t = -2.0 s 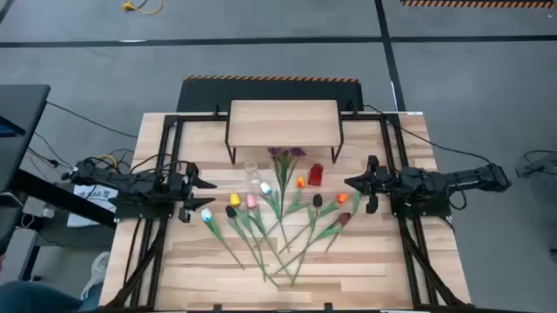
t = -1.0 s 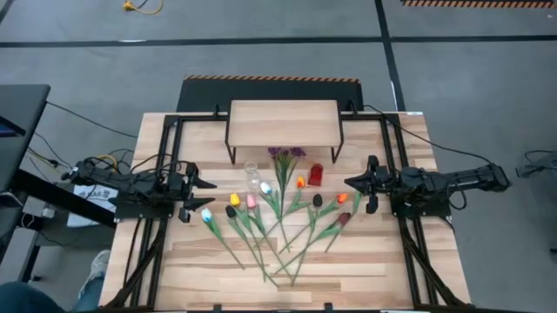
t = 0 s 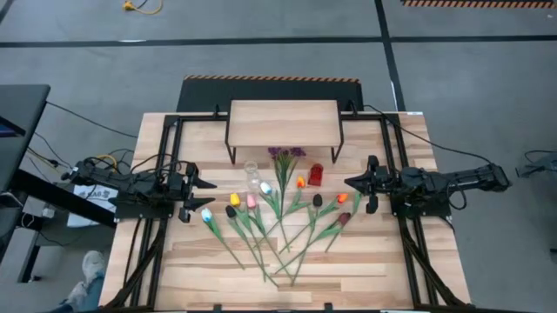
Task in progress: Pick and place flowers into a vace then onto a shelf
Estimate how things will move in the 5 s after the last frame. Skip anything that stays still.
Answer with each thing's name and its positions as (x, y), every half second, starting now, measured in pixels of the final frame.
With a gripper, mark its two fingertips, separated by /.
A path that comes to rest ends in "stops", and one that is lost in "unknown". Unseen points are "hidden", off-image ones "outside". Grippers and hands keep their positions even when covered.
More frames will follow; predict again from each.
robot's right gripper: (344, 181)/(344, 181) (344, 181)/(344, 181) (344, 181)/(344, 181) (344, 181)/(344, 181) (344, 181)/(344, 181) (344, 181)/(344, 181) (344, 181)/(344, 181) (344, 181)/(344, 181) (346, 177)/(346, 177) (349, 168)/(349, 168) (346, 169)/(346, 169)

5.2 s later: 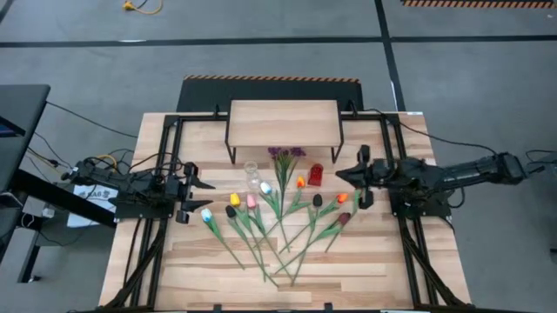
robot's left gripper: (215, 189)/(213, 201) (215, 189)/(213, 201) (215, 189)/(212, 201) (216, 190)/(213, 201) (216, 210)/(211, 221) (216, 223)/(211, 233) (217, 227)/(212, 237) (216, 229)/(210, 239) (216, 222)/(212, 232) (217, 220)/(213, 230) (215, 224)/(215, 224)
robot's right gripper: (333, 174)/(333, 174) (299, 194)/(299, 194) (277, 211)/(277, 211) (269, 222)/(269, 222) (279, 221)/(279, 221) (285, 220)/(285, 220) stops

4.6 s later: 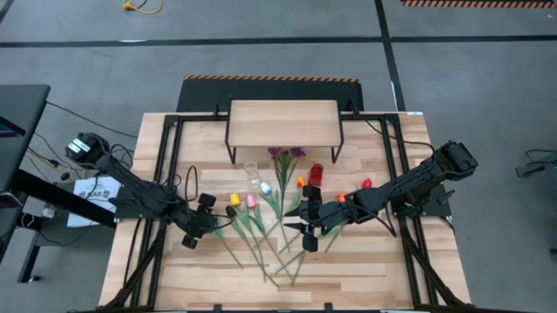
white and blue tulip: (220, 237) (225, 229) (225, 229) (217, 224) (214, 217) (215, 209) (219, 200) (229, 200) (238, 204) (243, 202) (249, 201)
black tulip: (249, 242) (252, 237) (257, 232) (250, 230) (250, 230) (254, 230) stops
robot's left gripper: (217, 221)/(213, 229) (216, 224)/(216, 224) (215, 224)/(215, 224) (204, 221)/(204, 221) (194, 215)/(194, 215) (205, 212)/(205, 213) (221, 192)/(221, 192) (237, 202)/(237, 202) (242, 211)/(242, 211) (246, 204)/(246, 204) (253, 203)/(253, 203)
robot's right gripper: (284, 224)/(285, 217) (284, 224)/(285, 217) (283, 224)/(284, 216) (283, 224)/(283, 216) (283, 224)/(283, 216) (279, 220)/(280, 212) (278, 216)/(279, 209) (274, 209)/(275, 201) (270, 204)/(270, 198) (270, 214)/(268, 207) (269, 205)/(268, 198)

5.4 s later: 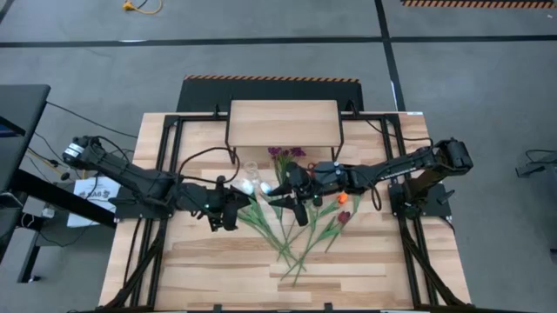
white and blue tulip: (255, 202) (259, 199) (265, 196) (269, 196) (271, 196) (271, 196) (271, 196) (271, 196) (271, 197) (271, 197) (267, 190)
robot's left gripper: (256, 200)/(256, 200) (261, 194)/(261, 194) (269, 196)/(269, 195) (273, 194)/(273, 193) (273, 194)/(272, 194) (272, 195)/(272, 195) (272, 195)/(272, 194) (273, 190)/(272, 189) (272, 196)/(267, 193) (261, 195)/(256, 194) (240, 160)/(242, 172)
robot's right gripper: (268, 203)/(268, 196) (268, 202)/(267, 195) (267, 202)/(266, 194) (268, 203)/(267, 196) (268, 200)/(267, 199) (268, 201)/(268, 200) (268, 201)/(268, 200) (268, 200)/(268, 200) (268, 201)/(268, 200) (268, 201)/(268, 200) (264, 190)/(264, 189)

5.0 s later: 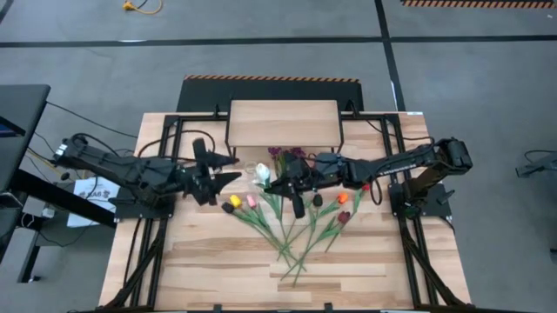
white and blue tulip: (267, 190) (269, 175) (297, 150) (323, 138) (328, 139) (324, 137) (316, 142) (314, 147) (312, 152) stops
robot's left gripper: (240, 160)/(242, 172) (233, 173)/(234, 188) (212, 156)/(215, 170) (208, 153)/(211, 167) (211, 157)/(214, 171) (211, 157)/(215, 172) stops
robot's right gripper: (264, 190)/(264, 189) (267, 175)/(267, 174) (298, 148)/(298, 148) (324, 135)/(324, 134) (322, 141)/(323, 140) (319, 138)/(319, 138) (313, 141)/(313, 140) (313, 149)/(315, 146) (316, 161)/(319, 154) (316, 176)/(319, 170) (304, 195)/(306, 189)

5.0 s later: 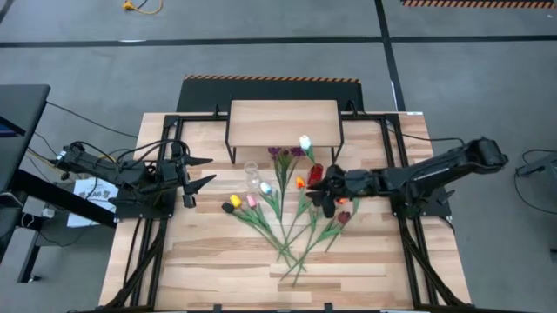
white and blue tulip: (277, 213) (277, 213) (277, 213) (277, 213) (277, 212) (276, 213) (274, 215) (273, 216) (275, 223) (274, 235) (268, 248)
robot's right gripper: (304, 195)/(306, 189) (285, 208)/(288, 202) (273, 216)/(277, 210) (272, 210)/(276, 205) (273, 213)/(277, 208) (274, 211)/(275, 210) (270, 215)/(270, 215) (276, 211)/(276, 211) (278, 217)/(278, 217) (276, 238)/(276, 238) (264, 258)/(264, 258)

